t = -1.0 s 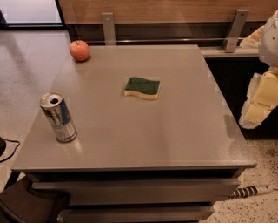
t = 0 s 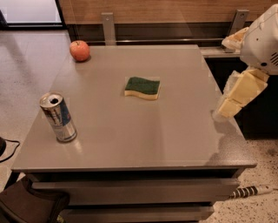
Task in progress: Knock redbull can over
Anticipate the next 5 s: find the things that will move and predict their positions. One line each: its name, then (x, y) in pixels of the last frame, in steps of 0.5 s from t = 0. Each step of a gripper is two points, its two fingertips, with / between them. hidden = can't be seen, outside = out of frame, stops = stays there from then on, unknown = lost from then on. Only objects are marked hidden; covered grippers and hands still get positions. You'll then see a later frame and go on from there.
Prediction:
white robot gripper with yellow fingers: (217, 118)/(223, 43) (187, 120)/(202, 52) (158, 123)/(180, 61) (147, 121)/(170, 59) (142, 122)/(165, 62) (116, 129)/(142, 72) (93, 133)/(121, 76) (73, 138)/(101, 80) (56, 144)/(85, 84) (50, 133)/(68, 95) (50, 124)/(60, 101)

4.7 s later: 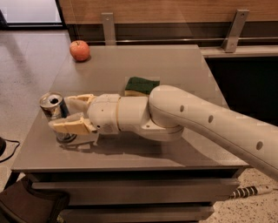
silver and blue Red Bull can: (59, 117) (58, 117) (58, 116) (59, 110) (62, 99) (66, 94) (74, 96) (83, 101) (85, 108) (84, 115) (84, 116)
white robot gripper with yellow fingers: (51, 125)/(62, 100) (50, 123)/(59, 102) (50, 122)/(59, 102) (50, 117)/(59, 97) (53, 109)/(60, 88) (57, 105)/(64, 84) (65, 107)/(72, 87) (74, 110)/(79, 91) (76, 117)/(81, 99) (76, 124)/(81, 107) (76, 125)/(81, 108)

